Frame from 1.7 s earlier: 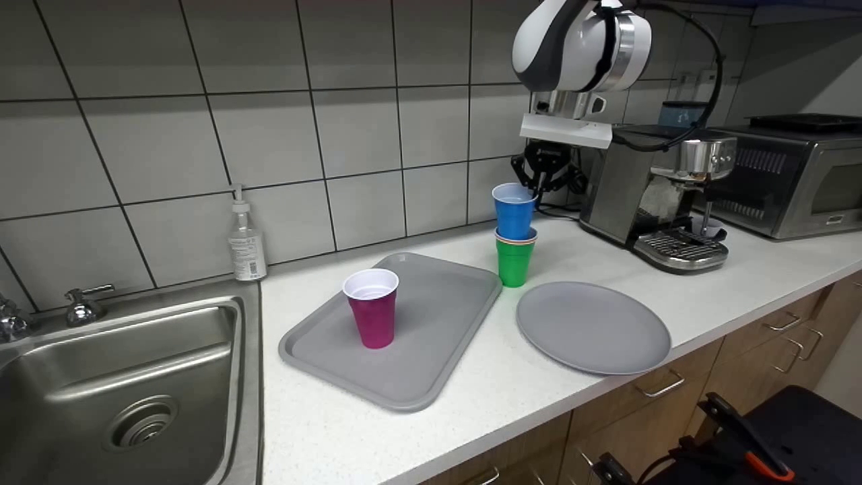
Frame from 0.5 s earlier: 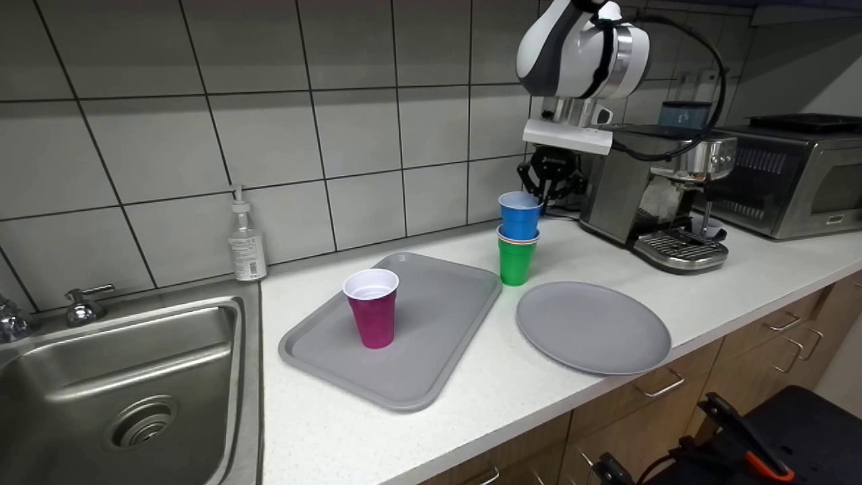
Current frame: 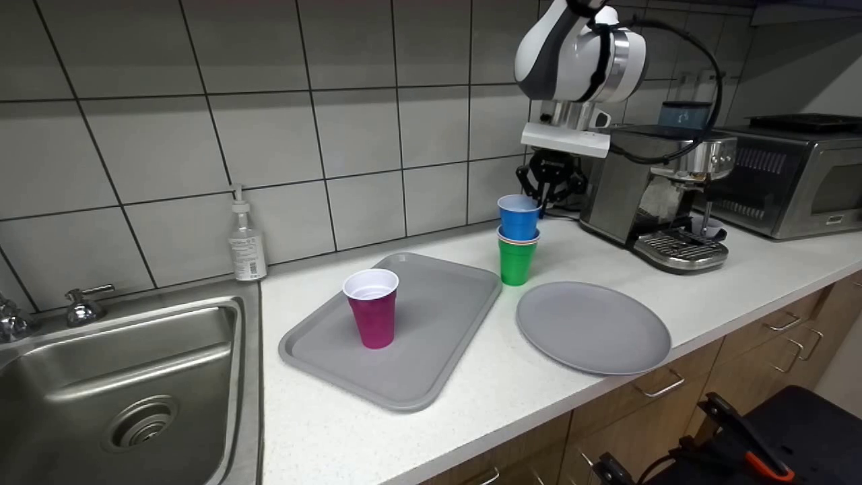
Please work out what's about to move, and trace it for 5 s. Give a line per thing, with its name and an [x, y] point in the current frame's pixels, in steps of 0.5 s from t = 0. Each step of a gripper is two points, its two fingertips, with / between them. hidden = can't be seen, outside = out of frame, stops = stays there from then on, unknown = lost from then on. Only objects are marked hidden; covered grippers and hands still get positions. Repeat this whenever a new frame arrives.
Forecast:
blue plastic cup: [517, 225] [518, 227] [517, 232] [515, 238] [515, 249] stops
gripper: [541, 218]/[539, 217] [542, 220]/[540, 219] [542, 223]/[540, 223] [537, 229]/[535, 229] [539, 231]/[518, 228] [544, 228]/[503, 222] [536, 219]/[494, 214] [521, 212]/[478, 210] [492, 218]/[447, 218] [462, 230]/[415, 232] [463, 232]/[416, 234]

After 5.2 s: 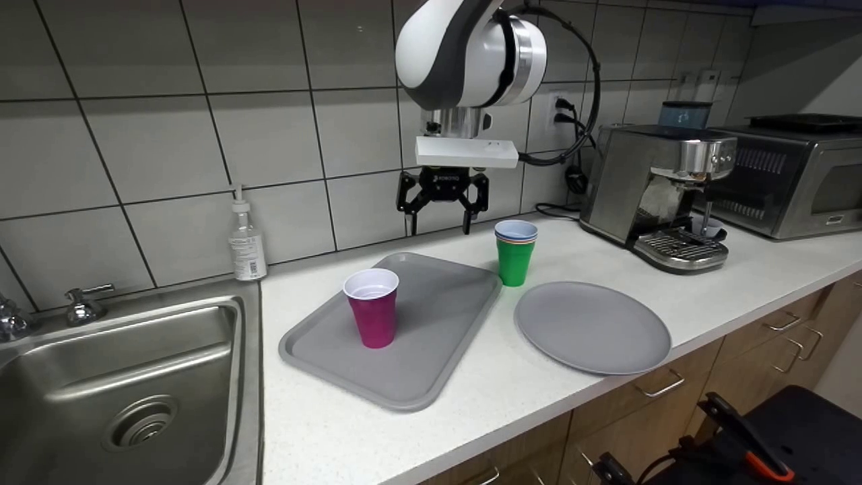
magenta plastic cup: [373, 307] [373, 307] [373, 307] [373, 307] [373, 307] [373, 307] [373, 307] [371, 307] [367, 302] [373, 287] [392, 261]
gripper: [463, 232]/[416, 234] [453, 235]/[405, 238] [442, 247]/[394, 251] [431, 259]/[384, 265] [430, 269]/[385, 276] [422, 280]/[377, 288] [414, 290]/[380, 297] [396, 289]/[388, 290] [388, 286]/[386, 287] [392, 267]/[389, 267] [412, 237]/[410, 237]

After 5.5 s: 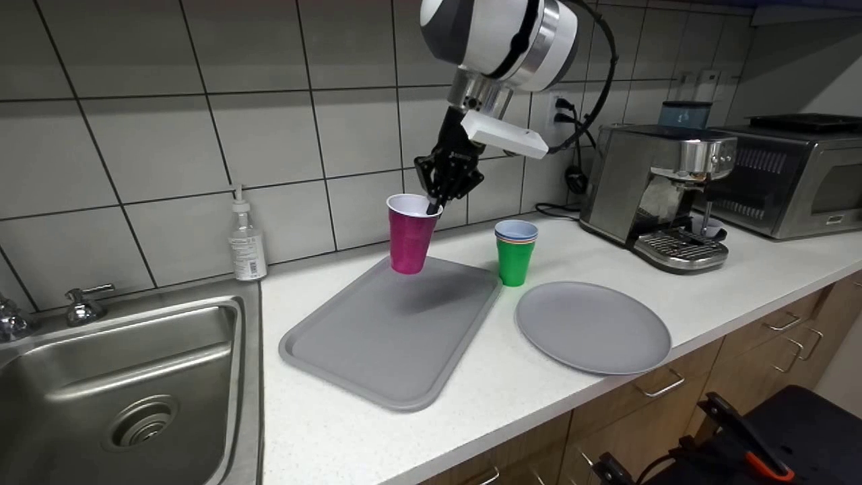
magenta plastic cup: [412, 232] [441, 216] [463, 207] [484, 193] [503, 183] [517, 177] [526, 178] [529, 186] [529, 195] [528, 201] [525, 208]
gripper: [434, 217]/[432, 217] [465, 201]/[463, 201] [486, 194]/[484, 194] [507, 180]/[505, 179] [526, 170]/[524, 170] [540, 165]/[538, 165] [551, 167]/[549, 167] [553, 174]/[551, 173] [553, 183]/[551, 183] [551, 190]/[549, 190] [546, 196]/[544, 196]

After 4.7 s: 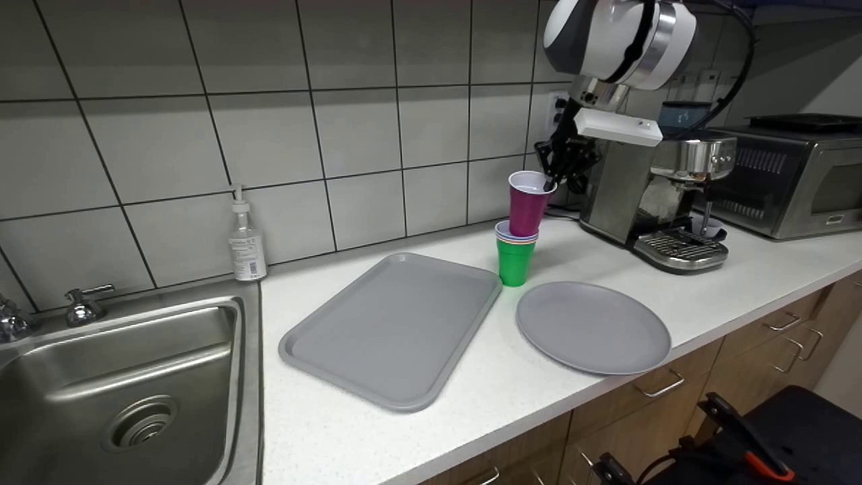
magenta plastic cup: [528, 203] [523, 210] [520, 214] [519, 221] [518, 226] [517, 233] [516, 239] [516, 246] stops
gripper: [550, 192]/[548, 192] [544, 198]/[542, 198] [541, 203]/[539, 203] [540, 209]/[538, 209] [539, 216]/[538, 216] [539, 220]/[537, 220] [538, 225]/[536, 224] [544, 221]/[523, 219] [552, 212]/[515, 208] [554, 204]/[517, 200] [556, 194]/[519, 191]

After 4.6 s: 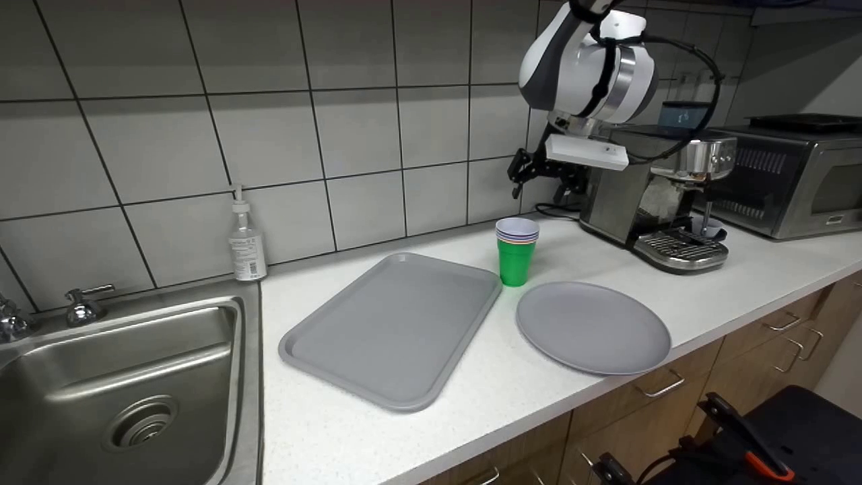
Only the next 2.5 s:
gripper: [554, 201]/[516, 198] [558, 192]/[520, 189] [567, 188]/[529, 186] [576, 192]/[540, 191] stops

